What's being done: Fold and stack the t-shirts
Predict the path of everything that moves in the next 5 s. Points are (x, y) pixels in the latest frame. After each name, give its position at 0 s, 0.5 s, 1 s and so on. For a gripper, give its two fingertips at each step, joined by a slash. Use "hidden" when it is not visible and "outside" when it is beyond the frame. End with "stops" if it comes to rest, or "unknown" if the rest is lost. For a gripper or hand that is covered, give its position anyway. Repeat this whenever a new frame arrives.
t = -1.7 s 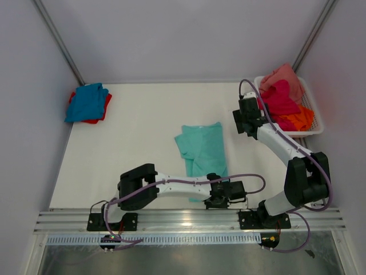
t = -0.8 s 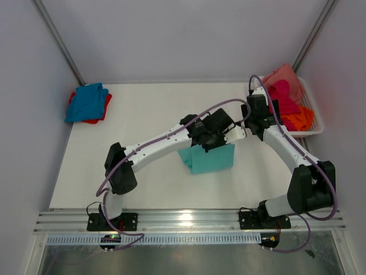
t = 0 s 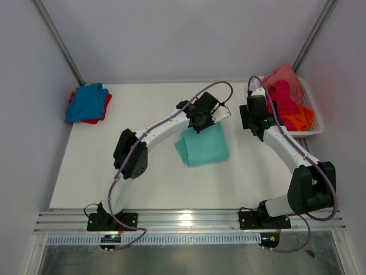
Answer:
teal t-shirt: (203, 144) (201, 142) (199, 140) (199, 139) stops
robot's left gripper: (200, 127)/(200, 127) (193, 124)/(193, 124) (193, 123)/(193, 123) (190, 115)/(196, 124) (181, 104)/(194, 116) (164, 80)/(183, 89) (162, 105)/(179, 116) (161, 107)/(178, 118) (161, 109)/(178, 120) (170, 112)/(186, 123) (196, 135)/(203, 142)
robot's right gripper: (252, 122)/(273, 119) (247, 124)/(268, 121) (237, 129)/(256, 124) (226, 138)/(241, 129) (222, 144)/(235, 133) (205, 151)/(211, 137) (201, 161)/(206, 151) (203, 156)/(204, 156) (207, 152)/(205, 150) (211, 146)/(208, 135) (211, 148)/(209, 138)

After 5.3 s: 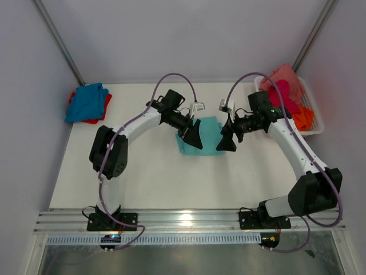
robot's left gripper: (198, 142)/(202, 148) (202, 147)/(206, 150) (200, 155)/(203, 156) (204, 141)/(206, 145) (207, 156)/(211, 158) (204, 144)/(210, 152) (164, 116)/(179, 120) (152, 130)/(162, 125) (156, 138)/(165, 132) (163, 137)/(172, 132) (173, 136)/(182, 132)
robot's right gripper: (216, 148)/(220, 134) (218, 141)/(228, 128) (218, 141)/(229, 127) (218, 141)/(229, 128) (218, 141)/(229, 127) (218, 142)/(229, 129) (219, 142)/(231, 129) (219, 144)/(230, 132) (216, 149)/(227, 138) (216, 148)/(228, 138) (218, 146)/(232, 137)

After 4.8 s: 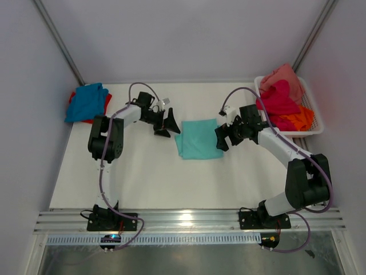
teal t-shirt: (200, 139) (200, 139) (201, 139) (204, 140) (207, 141) (207, 141) (207, 141) (205, 138) (177, 123) (150, 117) (133, 116)
robot's left gripper: (171, 136)/(180, 132) (178, 137)/(188, 134) (183, 137)/(192, 135) (191, 138)/(200, 137) (192, 139)/(201, 138) (192, 139)/(204, 140) (195, 140)/(196, 140) (192, 136)/(192, 136) (164, 123)/(164, 124) (136, 118)/(137, 118) (119, 116)/(119, 116)
robot's right gripper: (217, 147)/(230, 137) (220, 144)/(235, 136) (221, 145)/(236, 137) (220, 145)/(236, 138) (221, 147)/(237, 140) (221, 147)/(237, 141) (221, 147)/(237, 141) (221, 146)/(237, 140) stops

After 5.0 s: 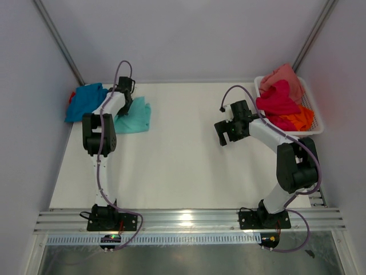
teal t-shirt: (132, 116) (125, 110) (115, 104) (103, 99) (93, 95) (84, 92) (79, 92) (75, 92) (84, 97) stops
robot's left gripper: (118, 115)/(118, 115) (113, 98)/(113, 98) (105, 95)/(105, 95) (88, 94)/(88, 94) (78, 89)/(78, 89) (71, 87)/(71, 87) (64, 87)/(64, 87) (60, 90)/(61, 90) (71, 98)/(71, 98) (74, 103)/(74, 103) (69, 98)/(69, 98)

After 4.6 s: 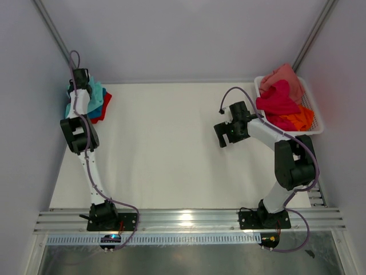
robot's left gripper: (73, 103)/(73, 103) (69, 98)/(70, 98) (64, 99)/(81, 103) (69, 88)/(87, 92) (80, 76)/(101, 77) (109, 101)/(126, 100) (113, 115)/(129, 116) (112, 128)/(129, 129) (118, 128)/(134, 130) (120, 132)/(137, 134) (122, 132)/(138, 134)
robot's right gripper: (221, 146)/(237, 140) (221, 146)/(237, 140) (220, 146)/(236, 140) (220, 147)/(235, 140) (219, 147)/(235, 141) (232, 124)/(252, 118) (249, 121)/(271, 119) (249, 126)/(271, 124) (243, 133)/(264, 131) (241, 135)/(261, 133) (238, 136)/(258, 134)

